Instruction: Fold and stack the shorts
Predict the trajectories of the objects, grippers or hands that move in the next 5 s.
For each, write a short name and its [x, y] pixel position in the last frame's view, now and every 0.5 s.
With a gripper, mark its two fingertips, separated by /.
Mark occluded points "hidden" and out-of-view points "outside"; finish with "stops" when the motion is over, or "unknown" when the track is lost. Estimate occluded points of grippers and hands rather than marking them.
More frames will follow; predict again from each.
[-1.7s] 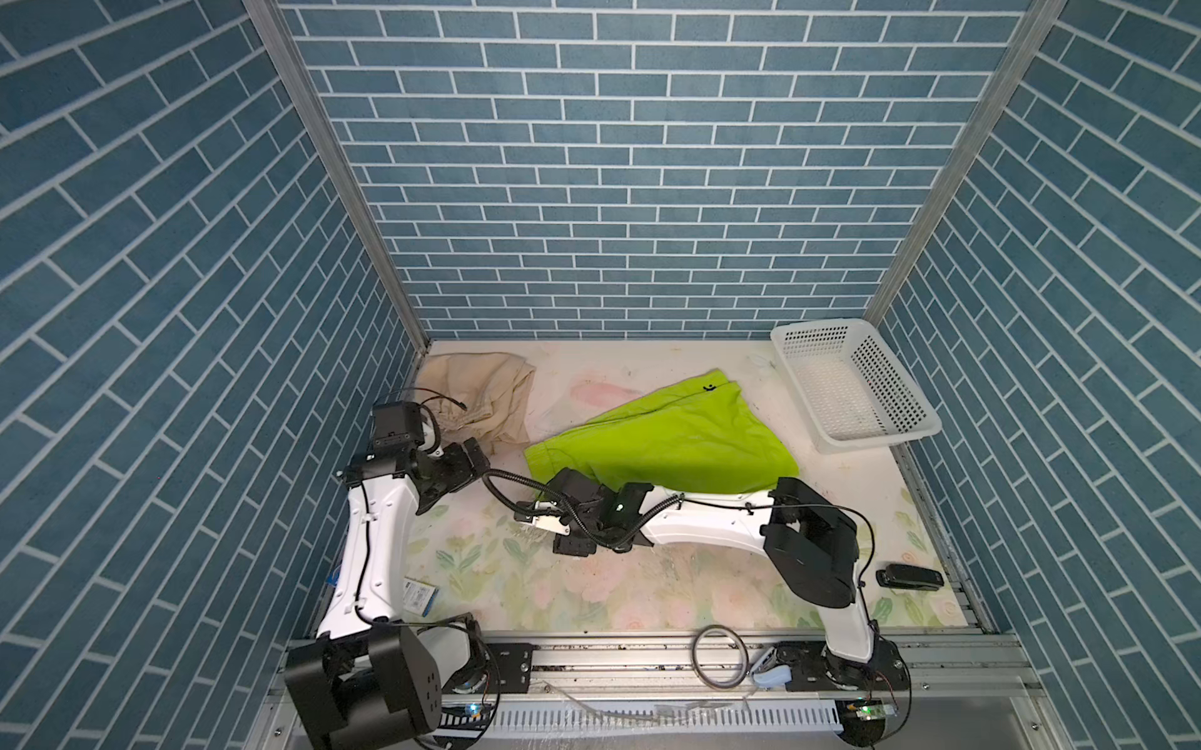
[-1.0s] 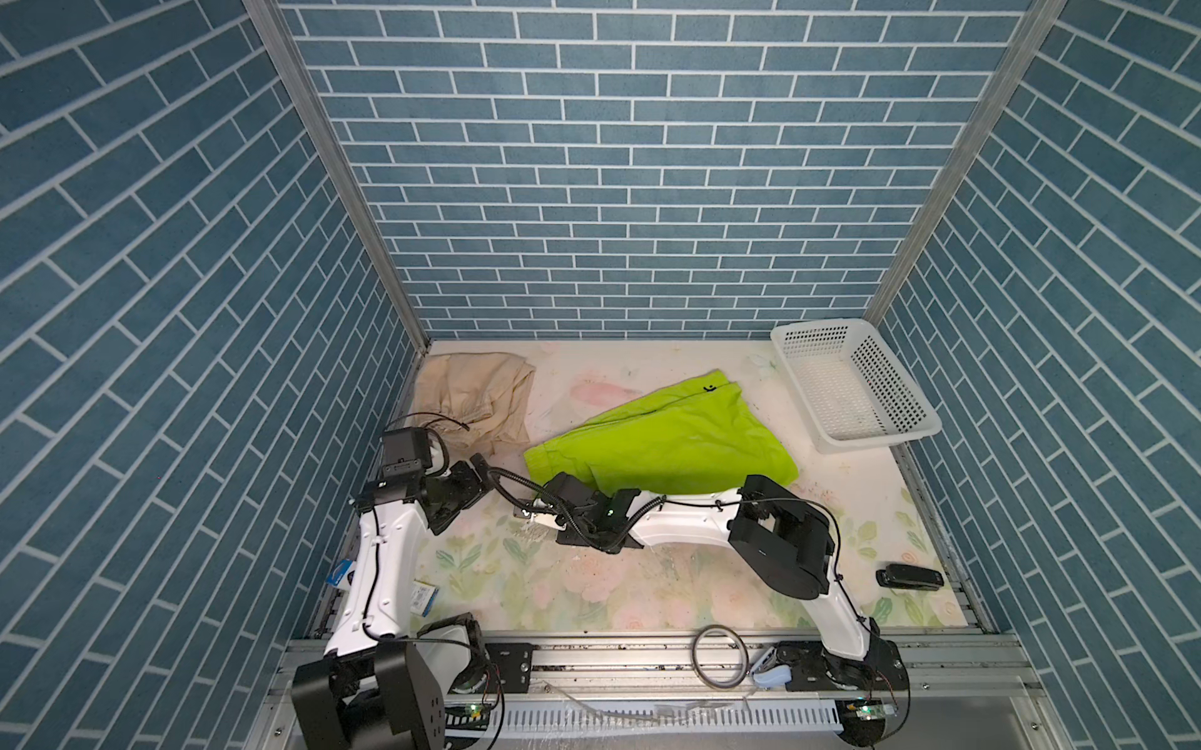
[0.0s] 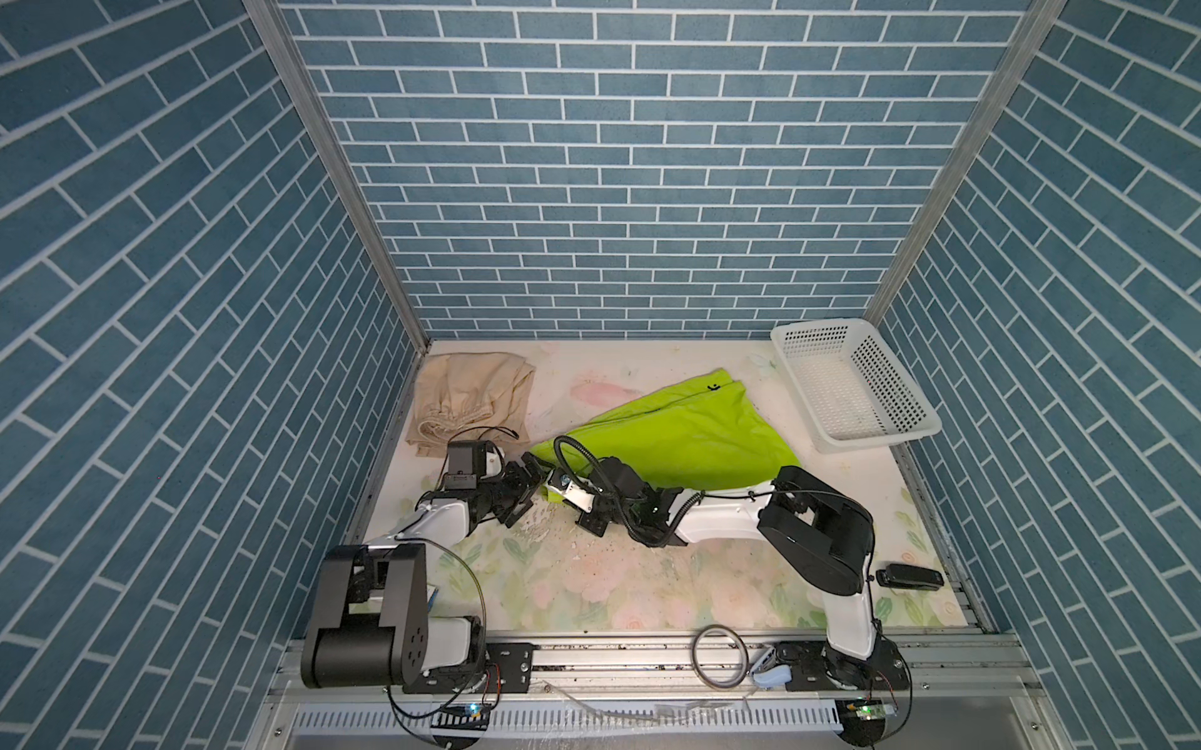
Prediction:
lime green shorts: [670, 441] [658, 451] [631, 464] [618, 476] [611, 484] [609, 485] [607, 484] [600, 477] [595, 476] [613, 484] [626, 489]
robot's left gripper: [533, 497]/[555, 467] [554, 471]/[555, 469] [532, 454]/[535, 453] [517, 435]/[521, 435] [512, 424]/[516, 424] [514, 421]/[518, 421] [513, 420]/[518, 420] [511, 408]/[515, 407] [512, 409]/[517, 409] [568, 421]/[572, 422] [634, 447]/[638, 448]
robot's right gripper: [564, 501]/[566, 498] [558, 503]/[563, 491] [624, 460]/[624, 459] [579, 512]/[579, 512] [578, 505]/[578, 504] [570, 443]/[570, 443] [572, 451]/[573, 450] [561, 511]/[562, 511] [557, 518]/[557, 518] [655, 504]/[657, 503] [682, 541]/[683, 540]

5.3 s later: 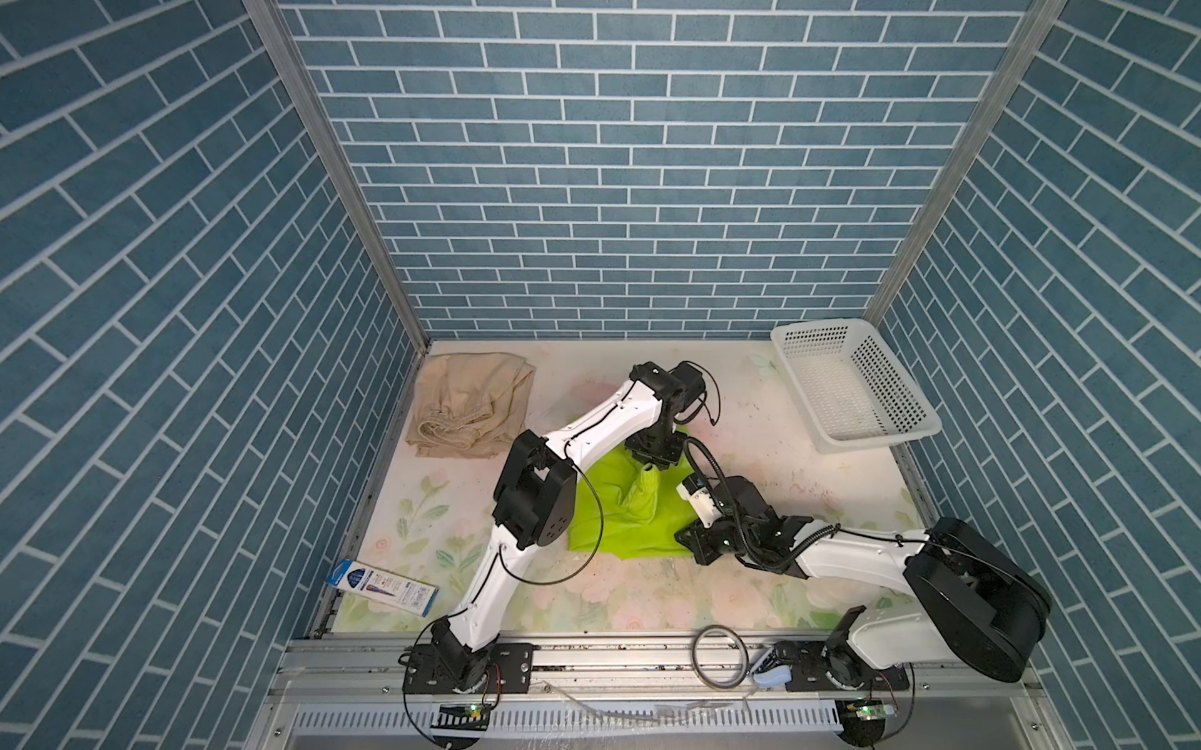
lime green shorts: [632, 495] [638, 491] [640, 487] [649, 497] [649, 497] [649, 497] [656, 487] [671, 467] [688, 457] [704, 446] [703, 451]
robot's left gripper: [653, 463]/[664, 467] [641, 416]/[687, 425] [553, 465]/[596, 465] [500, 421]/[549, 414] [483, 445]/[534, 437] [483, 455]/[532, 448] [479, 458]/[528, 451] [479, 460]/[528, 451] [473, 426]/[522, 418] [462, 420]/[511, 414] [452, 396]/[499, 390]
robot's right gripper: [677, 537]/[679, 536] [712, 526]/[724, 521] [663, 503]/[670, 499] [668, 495]/[688, 479] [625, 520]/[644, 481] [626, 510]/[639, 470] [625, 507]/[638, 477] [662, 443]/[688, 432] [689, 426]/[720, 412] [700, 457]/[728, 439] [689, 467]/[722, 457]

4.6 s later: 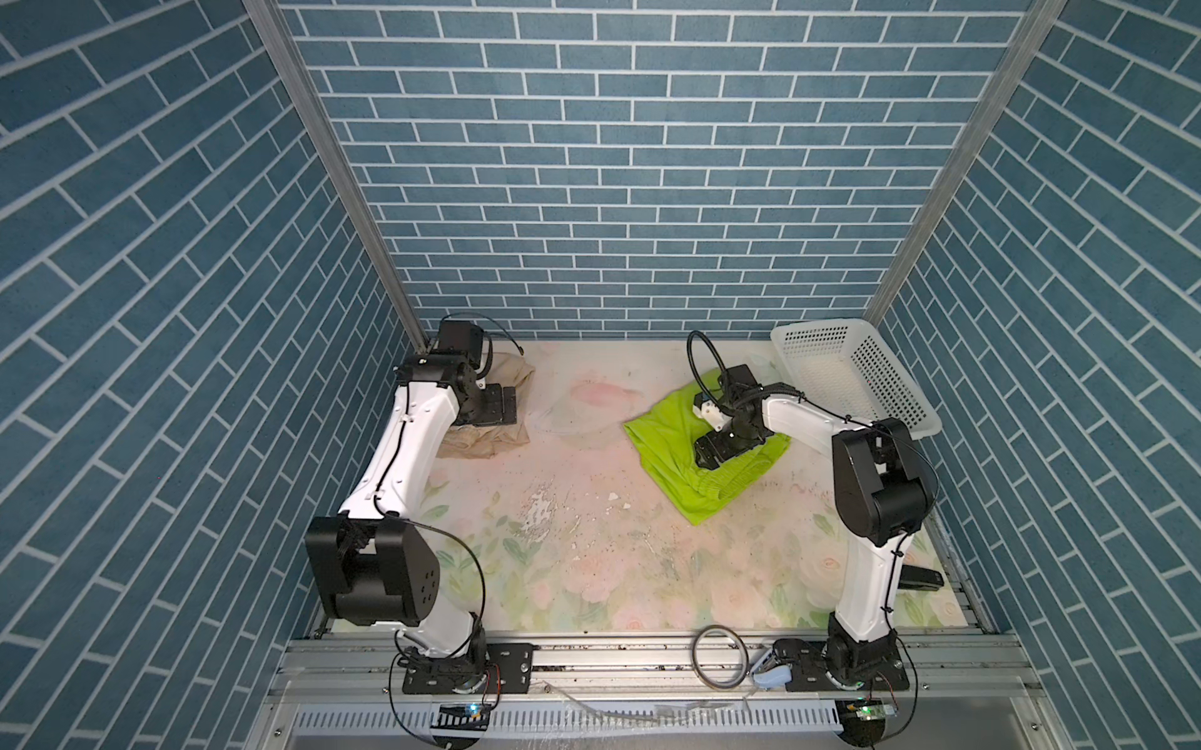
lime green shorts: [708, 444] [702, 453] [697, 461] [699, 461] [702, 459] [700, 464] [697, 469] [692, 481] [689, 491] stops
folded beige shorts: [469, 403] [470, 403] [471, 403] [480, 432] [492, 469] [492, 469] [491, 467] [489, 461] stops
robot's left gripper: [458, 417]/[508, 412] [450, 385]/[495, 379] [452, 393]/[493, 390] [468, 435]/[507, 424] [491, 478]/[533, 467] [488, 435]/[535, 424] [507, 473]/[552, 460] [561, 489]/[602, 476] [594, 508]/[633, 496] [616, 495]/[651, 483] [630, 497]/[657, 487]
robot's right gripper: [698, 465]/[726, 449] [690, 452]/[723, 441] [696, 467]/[728, 453] [691, 471]/[721, 458] [667, 504]/[695, 487] [697, 453]/[731, 442] [674, 496]/[705, 484] [687, 449]/[723, 438] [715, 455]/[749, 446] [714, 457]/[745, 453] [712, 472]/[739, 474]

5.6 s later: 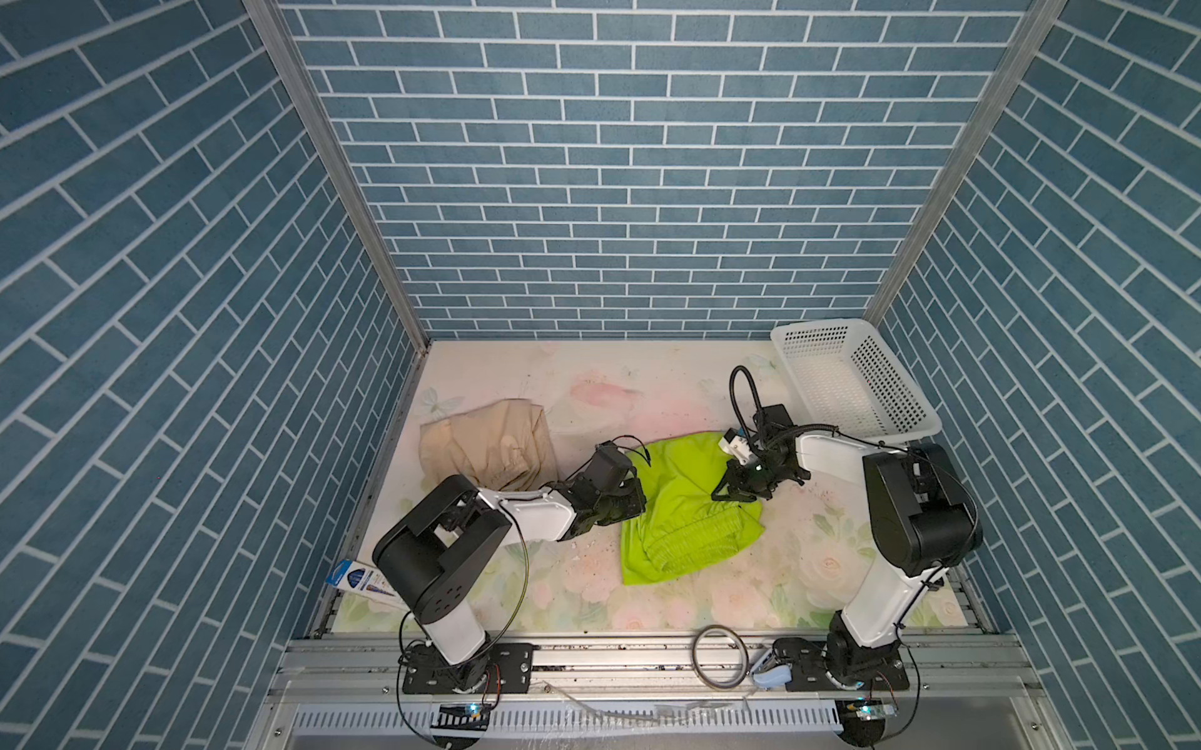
lime green shorts: [689, 506] [647, 492] [555, 474] [507, 457] [488, 459] [490, 463] [492, 467] [493, 470] [492, 466] [487, 456] [475, 438]
robot's left gripper: [645, 498]/[646, 498] [639, 484]/[640, 484] [513, 479]/[515, 478] [464, 458]/[467, 457] [443, 450]/[445, 448] [394, 468]/[437, 445] [419, 446]/[468, 423] [464, 484]/[511, 465] [476, 491]/[520, 475] [461, 448]/[504, 440] [439, 417]/[481, 409]
robot's right gripper: [713, 499]/[714, 499] [678, 484]/[679, 484] [579, 447]/[580, 447] [526, 431]/[528, 431] [511, 436]/[513, 436] [508, 450]/[531, 449] [562, 417]/[591, 414] [647, 433]/[675, 433] [653, 429]/[680, 430] [657, 430]/[684, 431] [673, 404]/[701, 407]

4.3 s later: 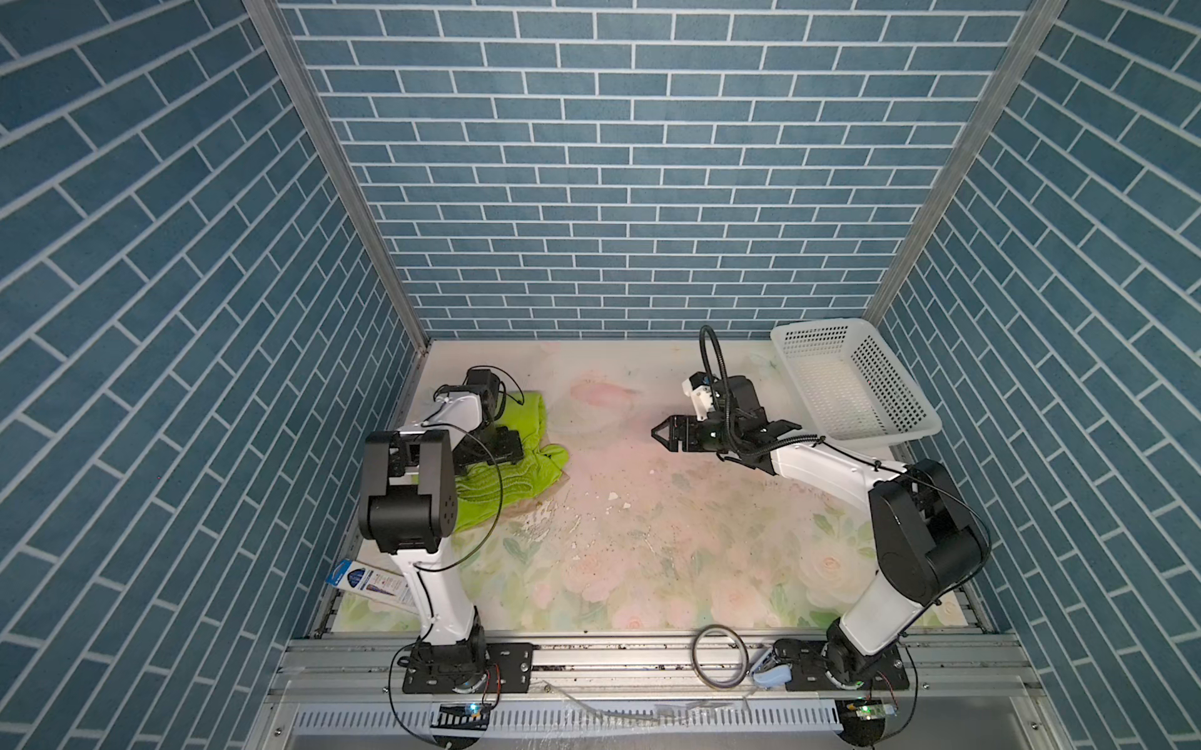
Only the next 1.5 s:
lime green shorts: [492, 463] [480, 445] [468, 427] [464, 418]
folded beige shorts: [490, 465] [480, 447] [469, 429] hidden
robot's left gripper: [469, 469]/[511, 458] [449, 428]/[491, 421] [434, 420]/[479, 412] [425, 467]/[475, 453]
robot's right gripper: [654, 432]/[681, 433] [664, 411]/[692, 414] [698, 395]/[734, 397] [789, 435]/[839, 439]

